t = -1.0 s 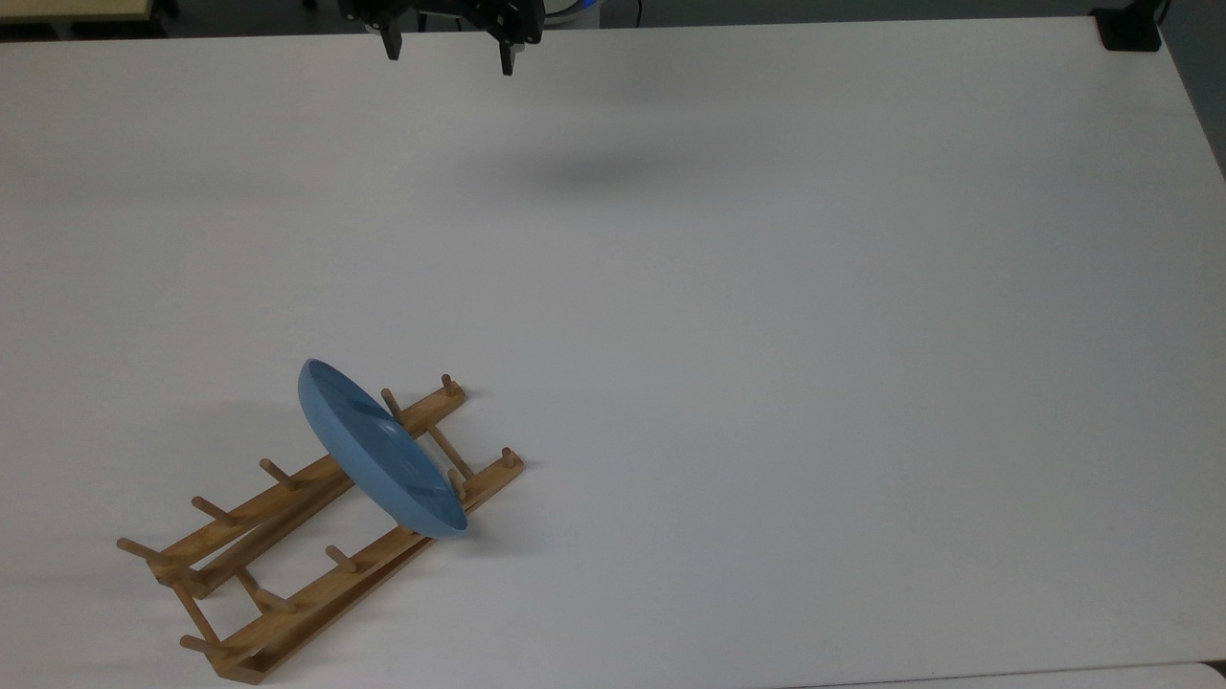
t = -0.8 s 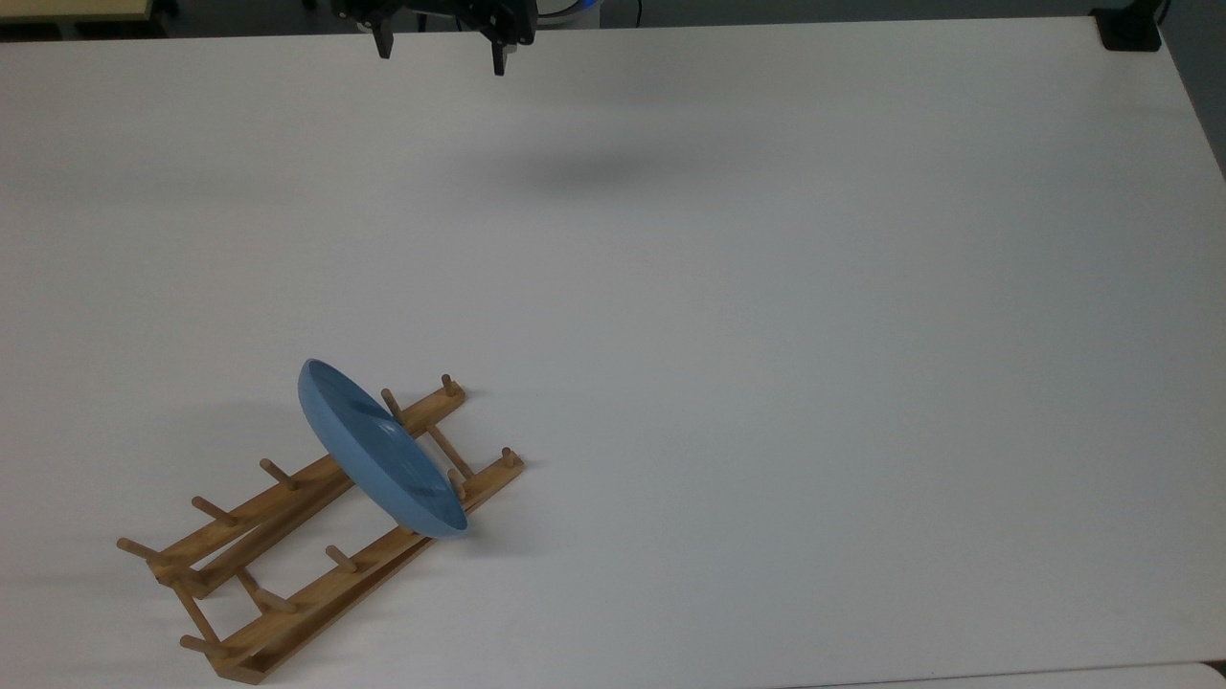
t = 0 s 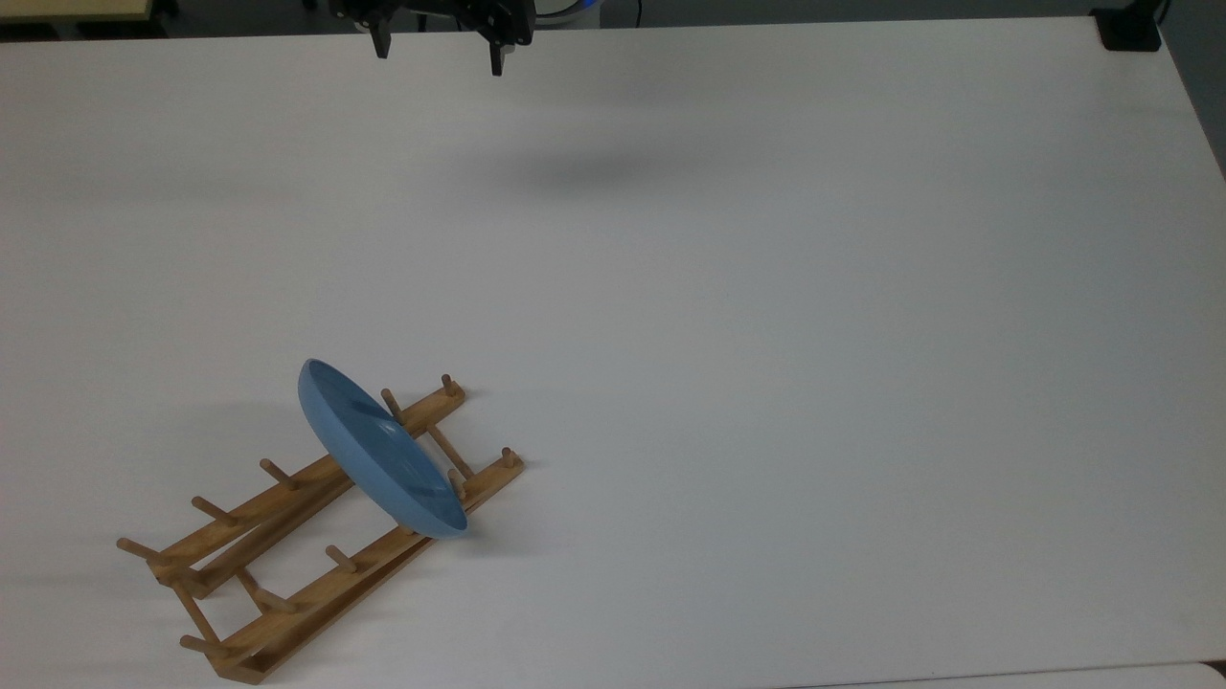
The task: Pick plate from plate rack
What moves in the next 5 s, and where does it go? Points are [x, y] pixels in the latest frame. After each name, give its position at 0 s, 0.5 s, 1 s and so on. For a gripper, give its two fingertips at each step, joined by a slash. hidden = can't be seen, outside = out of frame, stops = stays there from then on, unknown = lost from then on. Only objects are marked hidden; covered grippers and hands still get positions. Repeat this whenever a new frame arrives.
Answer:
blue plate: [381, 448] [381, 448] [381, 448] [381, 448] [381, 448] [381, 448] [381, 451] [371, 455] [332, 433] [344, 388] [453, 337]
gripper: [390, 51]/[494, 67] [375, 64]/[484, 81] [316, 141]/[430, 165] [282, 243]/[392, 285] [289, 329]/[360, 358] [295, 361]/[341, 379] [290, 373]/[324, 387] [287, 379]/[294, 382] [223, 348]/[230, 351] [224, 307]/[230, 309] [352, 269]/[357, 270]

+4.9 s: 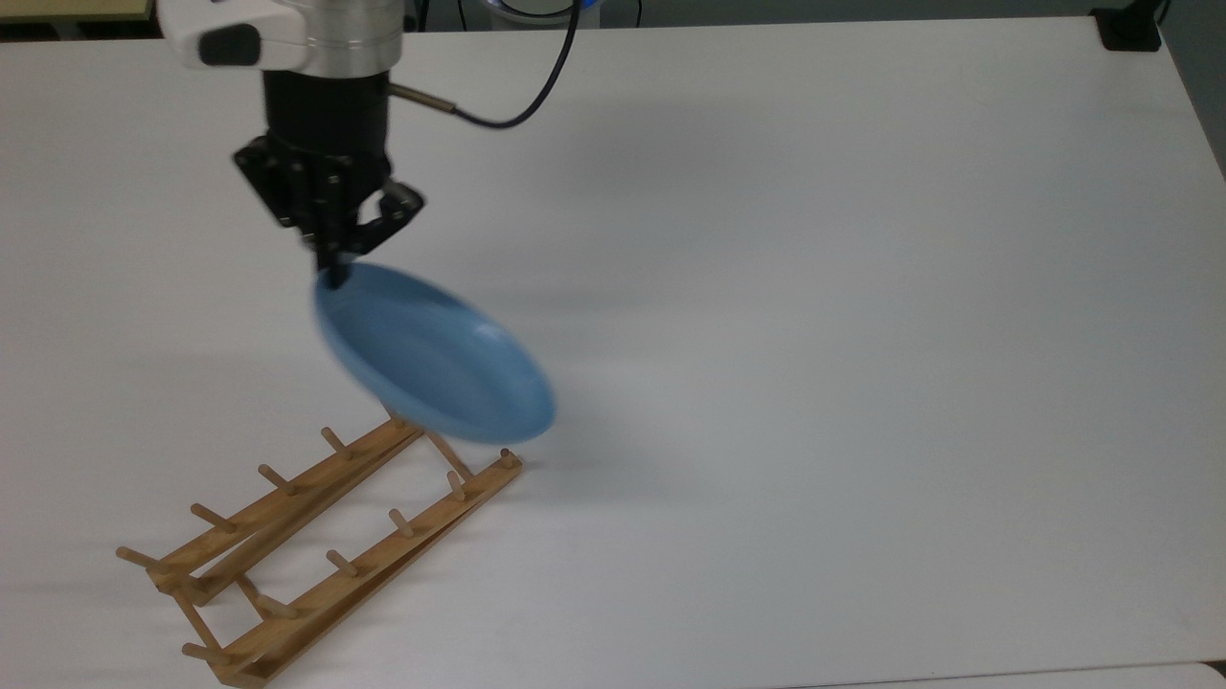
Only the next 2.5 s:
blue plate: [435, 352] [548, 254] [581, 235] [583, 210] stops
gripper: [326, 279]/[332, 281] [450, 221]/[456, 221] [493, 228]/[497, 227] [501, 228]/[505, 226] [494, 235]/[506, 229] [412, 238]/[489, 214]

